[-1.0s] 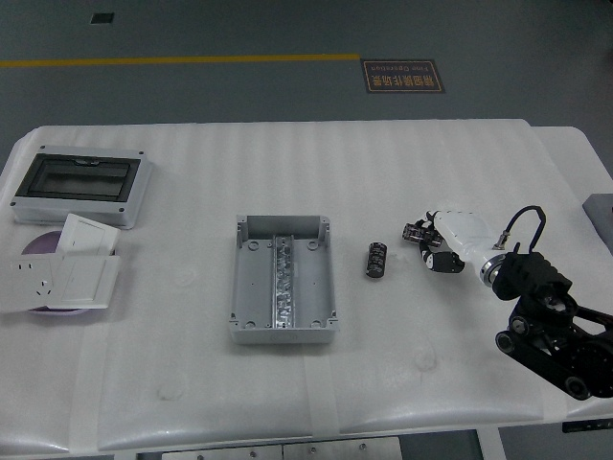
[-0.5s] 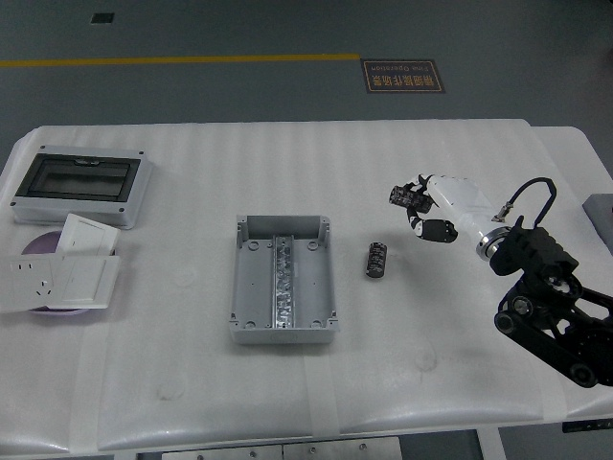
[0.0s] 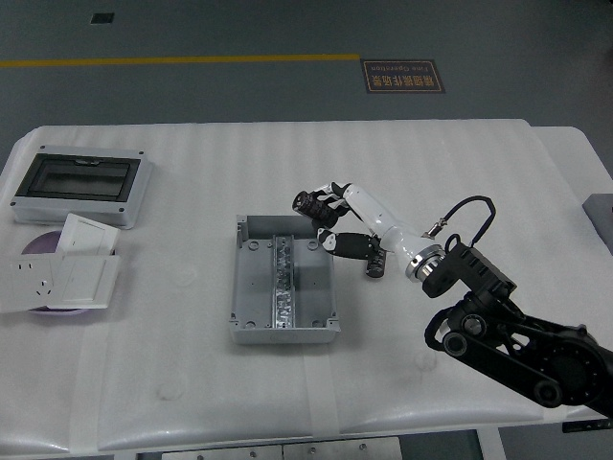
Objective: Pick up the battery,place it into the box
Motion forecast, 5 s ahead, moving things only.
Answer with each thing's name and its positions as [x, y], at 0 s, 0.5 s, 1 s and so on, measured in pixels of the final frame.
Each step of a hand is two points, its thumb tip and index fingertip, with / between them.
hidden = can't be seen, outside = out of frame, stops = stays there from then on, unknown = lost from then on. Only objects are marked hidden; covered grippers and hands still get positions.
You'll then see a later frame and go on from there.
black cylindrical battery: [315, 209] [296, 239] [309, 261] stops
black cylindrical battery: [376, 260] [376, 260] [376, 260] [376, 260] [376, 260] [376, 260] [376, 260] [376, 257] [343, 215] [296, 233] [256, 281]
right robot hand: [317, 225]/[311, 195] [298, 253]/[293, 223] [306, 245]/[301, 206] [371, 260]/[371, 223] [370, 271]/[372, 233] [369, 273]/[373, 240] [369, 273]/[372, 239] [368, 272]/[372, 239] [336, 230]/[340, 194] [295, 248]/[292, 204] [297, 226]/[307, 187]

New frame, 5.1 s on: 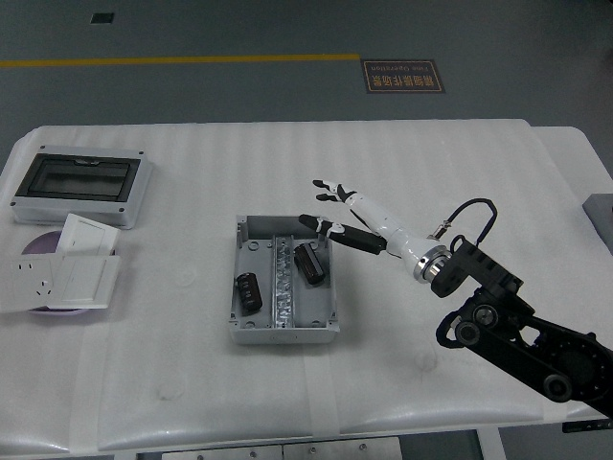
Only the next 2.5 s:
right robot hand: [300, 218]/[313, 182] [413, 147]/[434, 120] [467, 134]/[494, 110] [497, 145]/[523, 125] [501, 141]/[529, 121] [499, 144]/[530, 121]

